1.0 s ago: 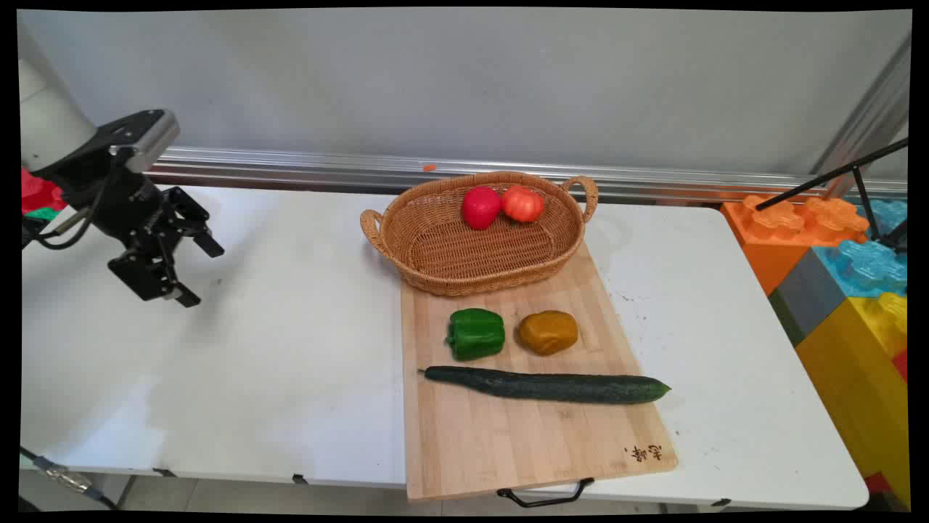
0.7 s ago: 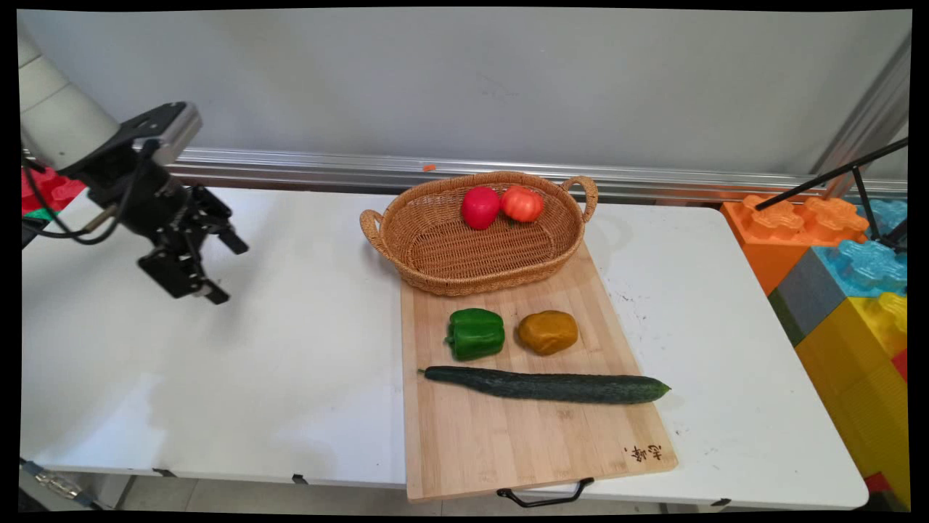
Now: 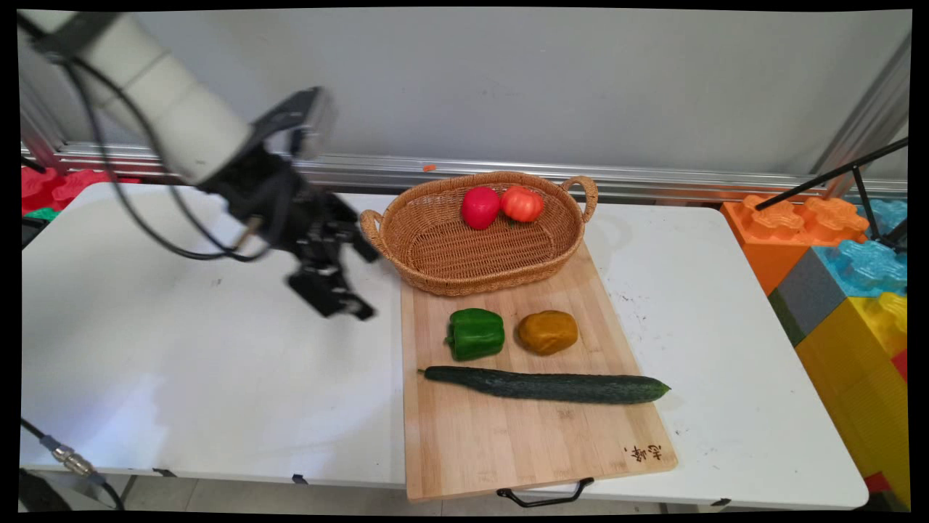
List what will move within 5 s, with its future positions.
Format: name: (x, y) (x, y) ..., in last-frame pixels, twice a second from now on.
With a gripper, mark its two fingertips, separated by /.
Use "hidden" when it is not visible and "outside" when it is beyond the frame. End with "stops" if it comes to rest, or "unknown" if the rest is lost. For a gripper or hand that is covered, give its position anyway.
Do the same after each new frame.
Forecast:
long dark green cucumber: (546, 386) (546, 386) (546, 386) (546, 386) (546, 386) (546, 386) (547, 378) (550, 354) (560, 282) (520, 210) (482, 215)
black robot gripper: (367, 314)/(373, 257) (475, 352)/(474, 287) (536, 385)/(529, 318) (558, 405)/(549, 344) (564, 415)/(556, 358) (563, 413)/(556, 367) (567, 398)/(562, 369) (574, 371)/(569, 342) (581, 296)/(576, 269) (540, 224)/(538, 199) (502, 227)/(501, 205)

